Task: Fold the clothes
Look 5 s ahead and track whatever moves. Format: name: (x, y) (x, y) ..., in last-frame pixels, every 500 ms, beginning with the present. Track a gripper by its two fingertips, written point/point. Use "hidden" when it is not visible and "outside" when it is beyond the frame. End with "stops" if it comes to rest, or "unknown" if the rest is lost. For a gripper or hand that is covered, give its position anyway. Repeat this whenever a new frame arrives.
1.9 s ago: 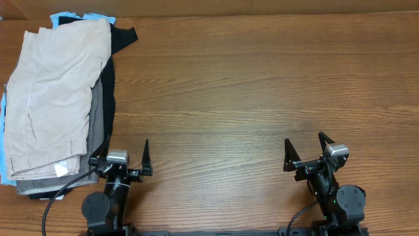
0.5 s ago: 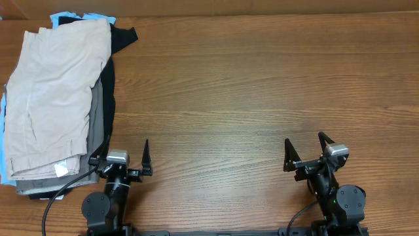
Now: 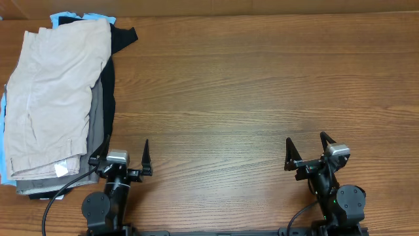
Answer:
beige shorts: (56, 98) (56, 98) (56, 98) (56, 98) (56, 98) (56, 98) (56, 98) (56, 98) (56, 98) (56, 98) (68, 90)
robot's left gripper: (111, 137)/(146, 141) (111, 137)/(146, 141) (120, 137)/(155, 144) (105, 135)/(144, 140) (100, 117)/(137, 116) (104, 105)/(136, 99) (16, 121)/(44, 100) (1, 135)/(31, 118) (14, 138)/(31, 130) (22, 129)/(22, 129) (96, 78)/(96, 78)
robot's right gripper: (288, 139)/(321, 133) (290, 138)/(322, 133) (291, 135)/(324, 128) (294, 123)/(331, 113) (284, 93)/(319, 87) (264, 90)/(291, 86) (261, 89)/(287, 85) (260, 89)/(286, 85) (258, 89)/(284, 86) (258, 86)/(284, 82) (287, 72)/(310, 79)

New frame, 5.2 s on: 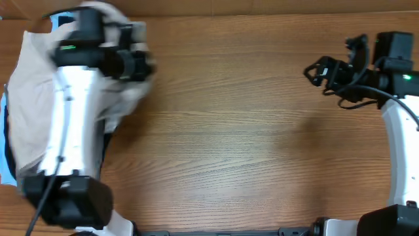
beige shorts: (73, 87) (198, 90) (217, 94) (221, 95) (221, 95) (221, 95) (221, 95) (221, 94) (221, 93) (221, 92) (224, 82)
robot's left gripper: (161, 69)/(161, 69) (286, 115)/(294, 122) (257, 85)/(281, 99) (164, 95)/(200, 99) (147, 132)/(182, 127) (150, 164)/(180, 153) (151, 153)/(178, 150) (164, 145)/(166, 144) (165, 143)/(166, 143) (166, 141)/(166, 141) (165, 130)/(165, 130)
robot's right gripper: (307, 72)/(330, 84) (338, 74)/(360, 92) (340, 73)/(364, 90) (321, 91)/(341, 104) (311, 109)/(330, 122) (295, 112)/(316, 121) (292, 120)/(313, 128) (277, 132)/(296, 138) (279, 139)/(298, 146) (273, 143)/(283, 147) (282, 138)/(283, 139)

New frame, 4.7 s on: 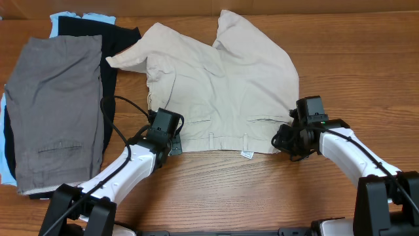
beige shorts: (221, 92) (226, 75) (268, 72) (262, 134) (260, 114) (259, 98) (256, 92) (255, 90) (256, 90) (277, 97) (294, 103)
robot's left gripper: (166, 142)/(167, 141) (166, 91)/(166, 91) (133, 57)/(134, 57) (119, 113)/(120, 113) (163, 84)/(164, 83) (177, 22)/(193, 18) (166, 22)/(197, 18) (162, 65)/(194, 67) (163, 65)/(195, 67) (164, 63)/(196, 65) (190, 38)/(219, 44)
robot's right gripper: (277, 145)/(278, 145) (307, 96)/(308, 96) (401, 53)/(402, 53) (393, 91)/(394, 92) (346, 62)/(347, 62) (325, 27)/(331, 29) (309, 20)/(333, 31) (283, 73)/(305, 84) (272, 102)/(294, 114) (305, 97)/(324, 118) (340, 91)/(354, 116)

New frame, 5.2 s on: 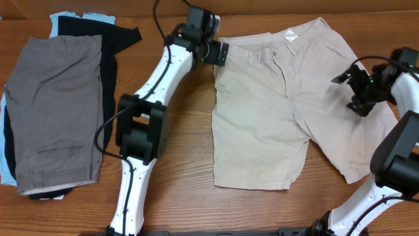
beige shorts: (296, 104) (295, 104) (254, 109) (228, 114) (218, 117) (216, 118) (216, 118) (219, 117) (233, 110) (244, 105) (244, 105)
robot's left gripper: (200, 48)/(226, 54) (221, 59)/(230, 62) (177, 79)/(177, 79) (135, 106)/(139, 105) (118, 74)/(145, 71) (101, 44)/(133, 36) (107, 42)/(138, 35) (131, 43)/(160, 38) (136, 26)/(169, 21) (133, 27)/(167, 26) (135, 35)/(172, 43)
robot's right gripper: (332, 80)/(347, 104) (320, 73)/(337, 95) (297, 76)/(318, 93) (282, 83)/(305, 98) (279, 96)/(304, 111) (268, 121)/(293, 132) (274, 105)/(296, 117) (298, 75)/(314, 89) (309, 53)/(327, 65) (314, 49)/(337, 64) (302, 38)/(331, 55)

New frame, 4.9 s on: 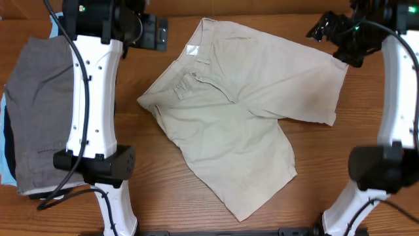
beige shorts: (244, 105) (244, 105) (244, 105) (241, 105) (230, 105) (215, 103) (206, 102) (206, 102) (206, 102) (211, 100) (230, 97)
robot's left gripper: (125, 37)/(164, 41) (168, 44)/(194, 56) (181, 72)/(200, 81) (192, 81)/(192, 81) (173, 64)/(174, 64) (153, 53)/(153, 53) (123, 62)/(153, 63) (100, 38)/(137, 34) (90, 26)/(132, 20) (90, 26)/(133, 21) (90, 25)/(133, 24)
robot's right gripper: (307, 37)/(333, 55) (294, 39)/(326, 53) (296, 38)/(329, 52) (297, 38)/(329, 52) (288, 54)/(318, 66) (276, 80)/(302, 93) (276, 82)/(302, 94) (273, 101)/(301, 112) (251, 142)/(273, 146) (262, 148)/(262, 148) (300, 123)/(303, 125)

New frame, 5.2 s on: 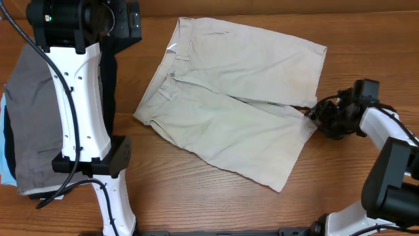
beige shorts: (239, 96) (239, 96) (239, 96) (239, 96) (239, 96) (239, 97) (239, 98) (238, 99) (237, 102) (233, 103) (228, 104)
robot's left gripper: (90, 25)/(133, 24) (89, 26)/(135, 24) (109, 83)/(149, 79) (136, 111)/(162, 97) (144, 133)/(159, 118) (146, 120)/(146, 120) (147, 120)/(147, 120) (148, 126)/(148, 126) (148, 133)/(148, 133) (141, 136)/(141, 136) (134, 115)/(134, 114)
robot's right gripper: (306, 114)/(318, 126) (321, 91)/(345, 110) (300, 114)/(328, 129) (291, 130)/(316, 150) (280, 133)/(305, 151) (269, 149)/(295, 170) (264, 168)/(286, 188) (260, 183)/(278, 196) (271, 188)/(272, 189) (296, 147)/(296, 147) (320, 125)/(320, 125)

